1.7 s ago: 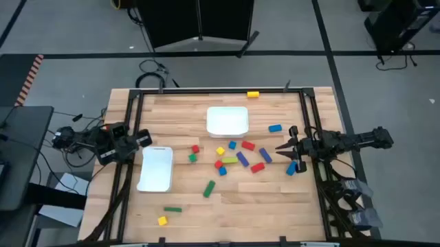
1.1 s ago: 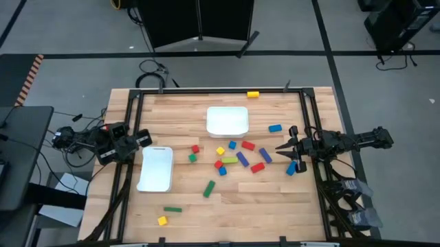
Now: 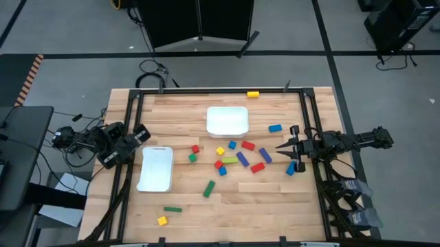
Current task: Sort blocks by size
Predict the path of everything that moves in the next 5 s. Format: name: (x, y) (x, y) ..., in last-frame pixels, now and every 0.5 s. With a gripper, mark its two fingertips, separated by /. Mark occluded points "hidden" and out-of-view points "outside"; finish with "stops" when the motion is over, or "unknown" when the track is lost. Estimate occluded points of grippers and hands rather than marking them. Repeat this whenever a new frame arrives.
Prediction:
robot's left gripper: (135, 146)/(134, 146) (155, 149)/(155, 150) (174, 132)/(174, 132) (186, 134)/(186, 134) (198, 142)/(202, 148) (190, 150)/(196, 160) (188, 150)/(194, 161) (190, 152)/(195, 163) (192, 156)/(194, 161) (198, 156)/(200, 162) (182, 157)/(184, 163)
robot's right gripper: (276, 151)/(276, 148) (292, 134)/(291, 131) (289, 130)/(288, 127) (285, 130)/(284, 127) (286, 129)/(286, 125) (287, 135)/(286, 131) (286, 136)/(285, 133) (285, 136)/(285, 133) (285, 136)/(285, 133) (285, 136)/(284, 133) (274, 136)/(274, 133)

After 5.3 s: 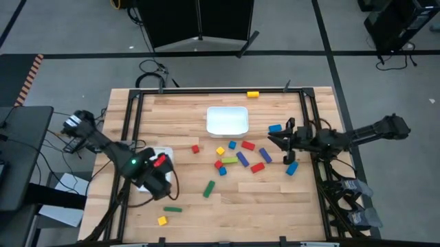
blue rectangular block: (275, 128) hidden hidden (275, 128) (275, 128) (274, 128) (272, 123) (259, 120) (237, 123) (230, 128) (230, 128)
robot's left gripper: (161, 171)/(163, 177) (148, 168)/(152, 176) (164, 160)/(172, 175) (174, 156)/(181, 170) (175, 156)/(183, 170) (177, 156)/(184, 170) (178, 157)/(186, 171) (187, 153)/(196, 167) (195, 150)/(204, 162) (195, 139)/(203, 151) (194, 133)/(200, 145)
robot's right gripper: (267, 137)/(268, 133) (254, 140)/(256, 132) (267, 124)/(274, 117) (272, 133)/(278, 121) (275, 136)/(277, 123) (274, 137)/(275, 129) (273, 133)/(274, 128) (256, 122)/(258, 117) (236, 121)/(240, 111) (236, 124)/(239, 110) (236, 145)/(237, 129)

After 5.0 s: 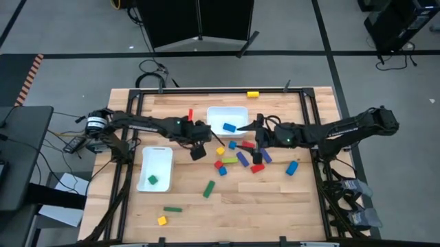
robot's left gripper: (194, 133)/(200, 145) (194, 137)/(198, 150) (195, 139)/(199, 152) (191, 139)/(196, 152) (190, 139)/(196, 151) (188, 140)/(195, 151) (184, 145)/(191, 156) (188, 146)/(193, 156) (194, 148)/(196, 152) (182, 150)/(186, 155) (155, 159)/(160, 164)

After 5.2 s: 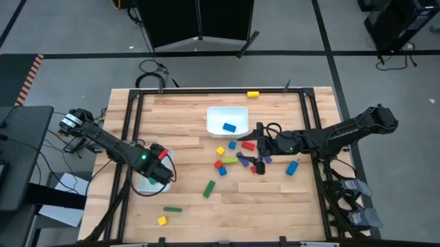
long purple block: (265, 155) hidden hidden (265, 155) (265, 155) hidden hidden (256, 150) (248, 139) (239, 124) (235, 123)
robot's left gripper: (154, 162)/(159, 167) (165, 161)/(170, 167) (162, 163)/(169, 171) (179, 167)/(184, 175) (187, 166)/(192, 175) (190, 165)/(195, 175) (190, 165)/(195, 175) (190, 165)/(195, 175) (190, 163)/(195, 173) stops
robot's right gripper: (237, 157)/(237, 140) (235, 165)/(236, 149) (251, 161)/(254, 147) (263, 157)/(270, 146) (262, 157)/(270, 147) (261, 156)/(269, 146) (262, 155)/(265, 151) (258, 152)/(260, 148) (238, 138)/(240, 134) (231, 117)/(233, 114) (233, 114)/(239, 104)

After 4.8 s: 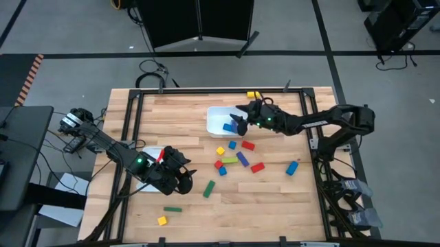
robot's left gripper: (191, 161)/(197, 171) (196, 168)/(200, 179) (206, 163)/(210, 173) (208, 165)/(213, 174) (209, 177)/(213, 186) (209, 183)/(215, 191) (208, 184)/(214, 193) (206, 183)/(209, 187) (211, 169)/(213, 173) (223, 123)/(226, 127) (220, 111)/(227, 120)
robot's right gripper: (230, 115)/(236, 107) (240, 125)/(243, 113) (243, 139)/(245, 126) (243, 139)/(245, 126) (242, 139)/(245, 126) (243, 141)/(245, 129) (243, 143)/(245, 130) (243, 143)/(245, 130) (243, 144)/(245, 131) (247, 149)/(247, 135) (247, 153)/(248, 138)

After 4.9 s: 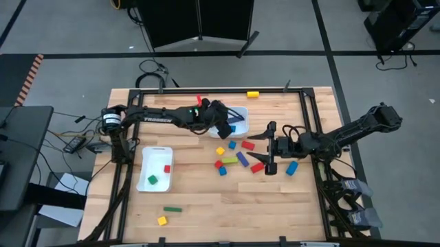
blue cube: (222, 171) (222, 171) (222, 171) (222, 171) (222, 171) (222, 171) (222, 171) (222, 172) (220, 175) (197, 176) (169, 182)
robot's left gripper: (220, 112)/(226, 120) (220, 118)/(227, 128) (221, 141)/(227, 152) (200, 163)/(205, 174) (199, 171)/(205, 183) (199, 170)/(204, 182) (199, 169)/(204, 182) (199, 168)/(204, 181) (198, 168)/(204, 180) (194, 156)/(201, 168) (185, 148)/(193, 160)
robot's right gripper: (247, 152)/(248, 138) (246, 156)/(246, 142) (240, 162)/(240, 149) (235, 167)/(235, 154) (228, 176)/(227, 164) (223, 180)/(222, 168) (222, 178)/(222, 166) (222, 178)/(222, 170) (221, 178)/(220, 172) (197, 179)/(197, 172) (167, 187)/(166, 180)

